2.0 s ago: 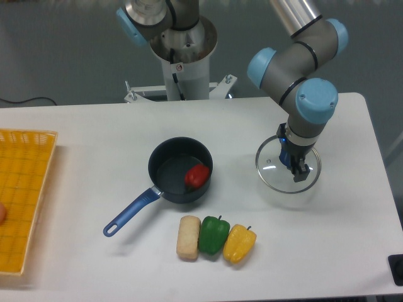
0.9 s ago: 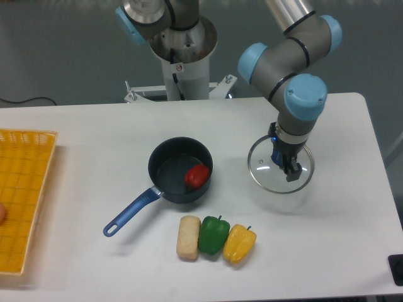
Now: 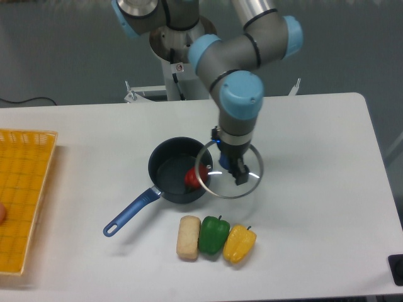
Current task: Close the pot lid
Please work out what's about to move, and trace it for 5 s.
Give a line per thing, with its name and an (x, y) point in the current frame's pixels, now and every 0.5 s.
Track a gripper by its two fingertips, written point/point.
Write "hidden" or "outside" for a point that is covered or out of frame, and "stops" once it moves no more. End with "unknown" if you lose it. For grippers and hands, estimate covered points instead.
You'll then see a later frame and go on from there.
glass lid with blue knob: (229, 169) (206, 167) (183, 165) (177, 165) (179, 167) (181, 167) (181, 167) (182, 166) stops
gripper: (229, 171)/(225, 163) (195, 170)/(190, 161) (174, 167)/(169, 159) (179, 166)/(174, 157) (181, 169)/(176, 161) (184, 171)/(180, 163) (185, 170)/(181, 162) (184, 169)/(180, 160) (183, 170)/(179, 161) (183, 167)/(179, 159) (186, 165)/(182, 157)

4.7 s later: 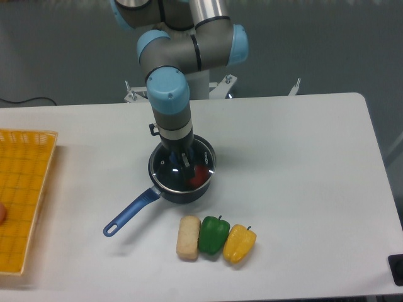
gripper: (184, 167)/(180, 158) (185, 164)/(182, 156) (184, 165)/(181, 157) (184, 166)/(180, 157) (184, 167)/(180, 159) (183, 168)/(180, 160) (182, 169)/(179, 161) (181, 169)/(177, 161) (182, 172)/(176, 158) (185, 176)/(173, 150) (189, 176)/(176, 149)

